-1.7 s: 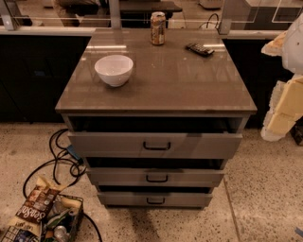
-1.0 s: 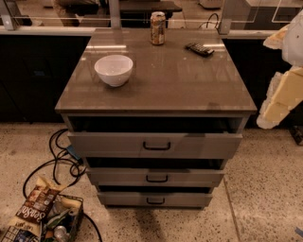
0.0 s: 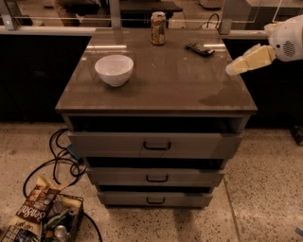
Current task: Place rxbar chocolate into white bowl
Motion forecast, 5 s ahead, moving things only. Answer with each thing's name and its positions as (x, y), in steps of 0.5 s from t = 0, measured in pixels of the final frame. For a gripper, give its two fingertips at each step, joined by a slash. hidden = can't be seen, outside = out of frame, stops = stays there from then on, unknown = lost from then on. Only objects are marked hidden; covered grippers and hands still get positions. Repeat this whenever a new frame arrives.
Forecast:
robot gripper: (228, 71)/(266, 27) (224, 69)/(262, 31) (220, 63)/(259, 32) (209, 52)/(248, 31) (202, 49)/(238, 31) (196, 52)/(229, 34) (187, 59)/(222, 40) (186, 59)/(220, 40) (185, 56)/(215, 40) (187, 52)/(209, 40) (194, 47)/(198, 43)

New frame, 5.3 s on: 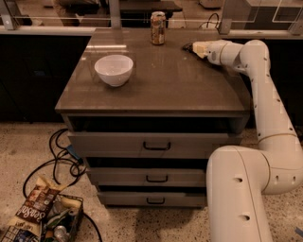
dark chocolate rxbar: (196, 51) (195, 51) (194, 51) (195, 49) (199, 48) (205, 47) (209, 48) stops
robot gripper: (194, 47)/(197, 43) (192, 47)/(196, 43) (191, 47)/(195, 43) (183, 50)/(195, 42) (181, 52)/(201, 40) (180, 55)/(210, 39) (183, 51)/(217, 33) (183, 49)/(220, 28) (184, 48)/(221, 29) (191, 46)/(225, 34) (192, 48)/(224, 36)

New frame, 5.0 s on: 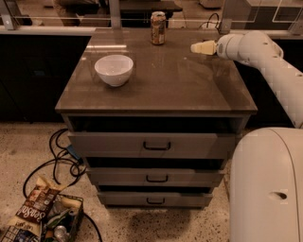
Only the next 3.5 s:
robot gripper: (192, 48)/(224, 36) (187, 48)/(220, 36) (187, 47)/(214, 37) (194, 45)/(209, 41) (200, 44)/(205, 42) (198, 45)/(204, 42) (197, 45)/(203, 43) (191, 48)/(208, 42)

